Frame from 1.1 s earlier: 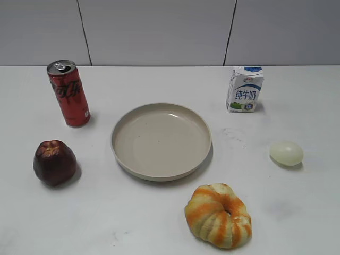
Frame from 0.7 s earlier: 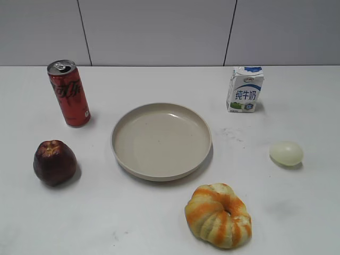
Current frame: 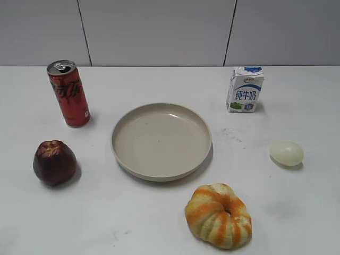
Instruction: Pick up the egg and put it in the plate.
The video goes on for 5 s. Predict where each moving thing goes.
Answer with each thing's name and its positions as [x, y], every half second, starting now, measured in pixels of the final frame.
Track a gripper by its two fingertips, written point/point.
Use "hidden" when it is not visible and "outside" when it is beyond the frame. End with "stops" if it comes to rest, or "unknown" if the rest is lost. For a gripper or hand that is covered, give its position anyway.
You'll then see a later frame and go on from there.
pale egg: [287, 154] [287, 154] [287, 154] [285, 154] [279, 152] hidden [158, 138] [156, 137] [157, 140] stops
robot's right gripper: outside [309, 127]/[328, 114] [279, 153]/[296, 138] [278, 161]/[291, 149] [227, 137]/[238, 124] [151, 126]/[164, 111] [147, 136]/[167, 119] [208, 91]/[231, 85] [296, 84]/[326, 85] outside outside

